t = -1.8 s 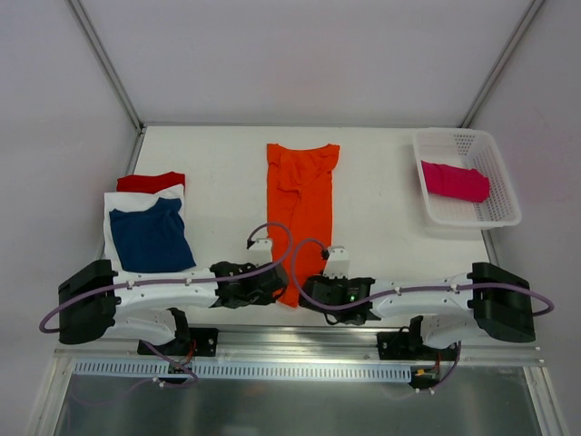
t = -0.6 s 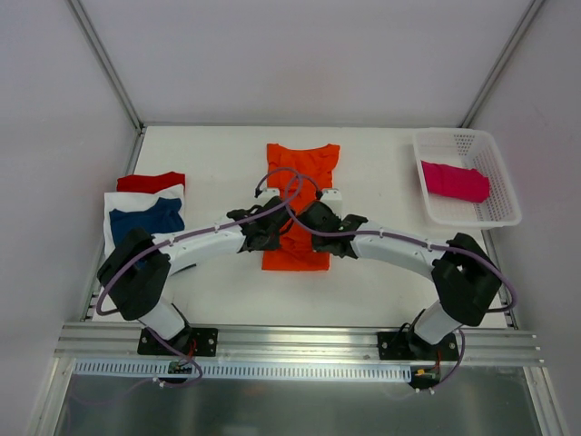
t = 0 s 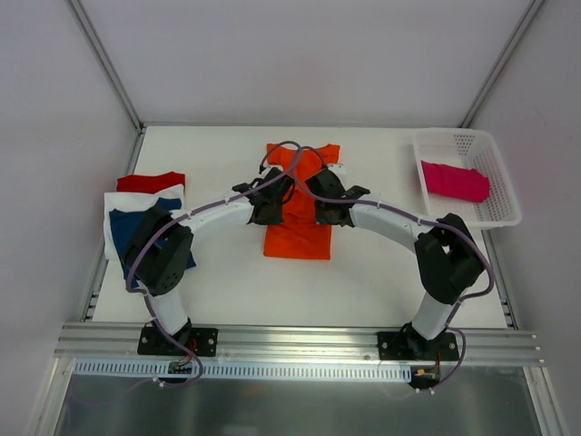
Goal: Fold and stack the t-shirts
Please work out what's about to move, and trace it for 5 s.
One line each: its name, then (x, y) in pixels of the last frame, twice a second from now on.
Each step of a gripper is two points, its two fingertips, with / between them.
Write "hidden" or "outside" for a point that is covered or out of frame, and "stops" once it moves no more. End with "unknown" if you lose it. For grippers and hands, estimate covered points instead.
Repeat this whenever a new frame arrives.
orange t-shirt: (300, 202) (300, 200) (300, 200) (300, 200) (300, 201) (298, 222) (302, 244) (298, 252) stops
robot's left gripper: (272, 220)/(273, 220) (267, 212)/(277, 212) (253, 191)/(284, 191) (274, 223)/(275, 223) (278, 250)/(278, 250) (274, 272)/(275, 272) (269, 303)/(270, 303) (259, 314)/(260, 314) (261, 299)/(292, 307) (230, 305)/(264, 310) (217, 313)/(251, 315)
robot's right gripper: (325, 217)/(325, 217) (324, 209)/(326, 209) (327, 182)/(338, 182) (323, 222)/(323, 222) (313, 247)/(313, 247) (309, 265)/(309, 265) (326, 299)/(326, 299) (340, 306)/(340, 306) (328, 303)/(343, 301) (321, 314)/(337, 311) (316, 318)/(332, 317)

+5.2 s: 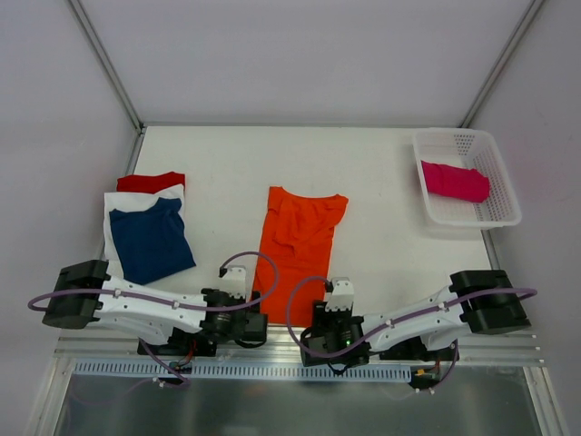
orange t-shirt: (295, 255) (295, 255) (295, 255) (295, 255) (296, 255) (297, 255) (302, 267) (306, 264) (307, 255) (308, 247) (310, 239)
robot's left gripper: (217, 315)/(250, 317) (228, 318)/(261, 321) (239, 319)/(270, 321) (244, 315)/(274, 318) (255, 317)/(267, 319) (263, 319)/(264, 319) (272, 330)/(273, 331) (273, 324)/(274, 324) (270, 296)/(272, 296) (278, 255)/(279, 255) (281, 222)/(282, 222)
robot's right gripper: (314, 319)/(330, 318) (312, 320)/(328, 319) (312, 321)/(328, 320) (310, 321)/(328, 320) (315, 321)/(325, 320) (317, 321)/(317, 321) (318, 334)/(318, 334) (329, 322)/(329, 322) (334, 295)/(334, 295) (342, 260)/(342, 260) (342, 232)/(342, 232)

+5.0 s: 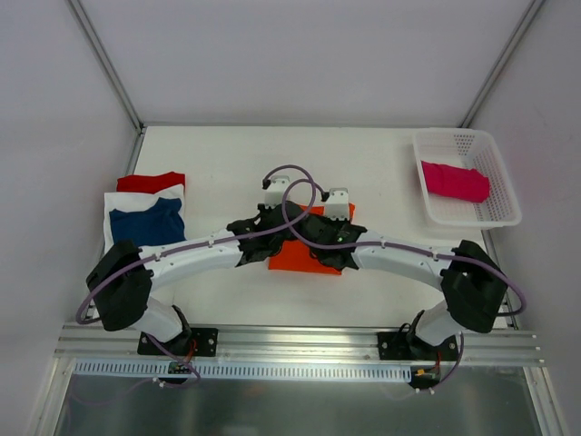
orange t-shirt: (310, 238) (313, 226) (315, 219) (315, 219) (315, 219) (315, 219) (316, 219) (316, 219) (316, 219) (321, 219) (325, 218)
robot's left gripper: (281, 220)/(282, 220) (285, 204)/(287, 204) (259, 199)/(289, 199) (268, 184)/(295, 184) (295, 193)/(296, 193) (293, 197)/(294, 197) (293, 196)/(294, 196) (292, 196)/(293, 197) (292, 196)/(293, 196) (290, 197)/(291, 197) (286, 200)/(287, 200)
robot's right gripper: (341, 230)/(341, 230) (342, 209)/(342, 209) (328, 180)/(349, 180) (343, 168)/(344, 168) (323, 186)/(323, 186) (325, 193)/(325, 193) (333, 180)/(333, 180) (314, 188)/(314, 188) (314, 194)/(314, 194) (342, 200)/(342, 200) (358, 202)/(358, 202)

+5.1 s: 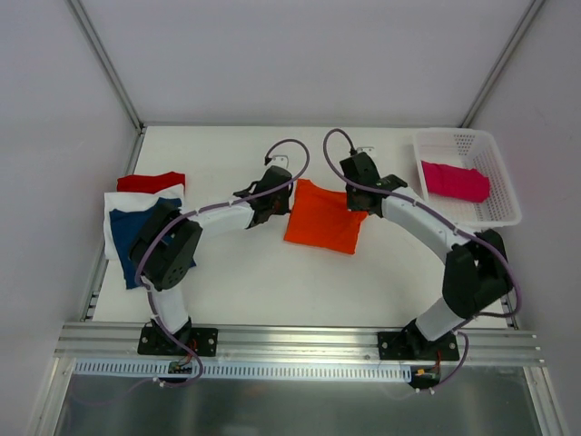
orange t-shirt: (326, 218) (326, 218) (309, 234) (301, 254) (307, 267) stops
robot's left gripper: (284, 204)/(285, 204) (304, 210)/(304, 210) (295, 247)/(296, 247) (282, 285)/(283, 286) (274, 274)/(275, 274) (274, 245)/(275, 245) (287, 252)/(288, 252) (287, 250)/(288, 250) (281, 241)/(282, 241) (251, 261)/(261, 261) (239, 282)/(266, 281)
robot's right gripper: (357, 203)/(357, 203) (333, 228)/(333, 228) (318, 239)/(318, 239) (310, 273)/(310, 273) (313, 264)/(313, 264) (324, 244)/(324, 244) (321, 247)/(321, 247) (322, 248)/(322, 248) (327, 237)/(327, 237) (348, 256)/(356, 255) (337, 278)/(359, 279)

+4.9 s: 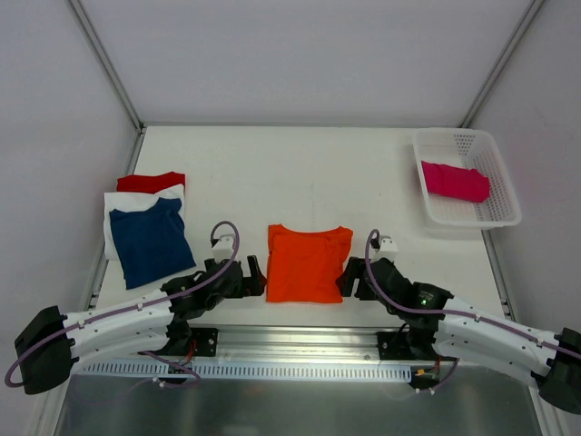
orange t-shirt: (308, 264) (308, 264) (308, 264) (308, 264) (308, 264) (309, 265) (310, 265) (285, 262) (259, 258) (233, 243) (205, 215)
robot's left gripper: (236, 280)/(265, 279) (251, 285)/(274, 285) (262, 285)/(283, 286) (264, 284)/(286, 284) (272, 281)/(293, 282) (269, 282)/(289, 283) (290, 280)/(296, 280) (283, 278)/(284, 278) (247, 266)/(248, 266) (218, 251)/(219, 251) (186, 226)/(188, 226)
robot's right gripper: (337, 280)/(360, 281) (336, 285)/(357, 288) (328, 281)/(348, 285) (323, 280)/(343, 284) (318, 283)/(338, 286) (317, 283)/(337, 286) (313, 282)/(328, 283) (304, 281)/(305, 281) (263, 275)/(264, 274) (237, 262)/(238, 261) (209, 229)/(209, 228)

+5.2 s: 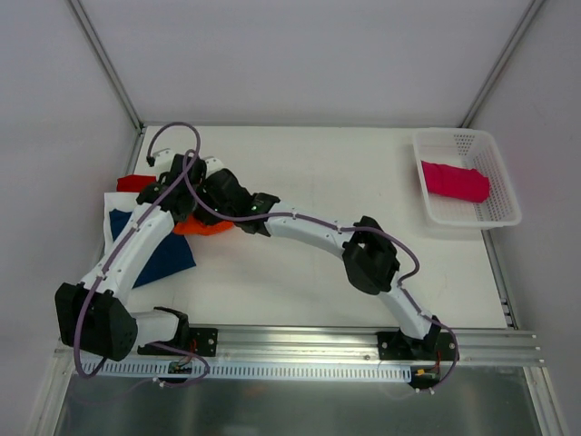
orange t-shirt: (194, 204) (186, 168) (172, 183) (166, 209) (163, 233) (173, 250) (182, 261) (185, 261) stops
robot's left gripper: (175, 209)/(177, 208) (152, 163)/(155, 162) (137, 165)/(140, 164) (126, 199)/(128, 198) (137, 230)/(139, 229) (133, 236)/(145, 231) (133, 233)/(142, 229) (135, 228)/(142, 224) (152, 233)/(158, 231) (164, 238)/(170, 235) (148, 252)/(161, 244)
robot's right gripper: (198, 214)/(198, 214) (186, 167)/(187, 166) (176, 180)/(177, 179) (165, 208)/(166, 208) (173, 241)/(174, 241) (198, 258)/(199, 257) (209, 276)/(224, 262) (217, 254)/(236, 238) (258, 251)/(278, 237) (329, 246)/(355, 238) (340, 255)/(370, 246)

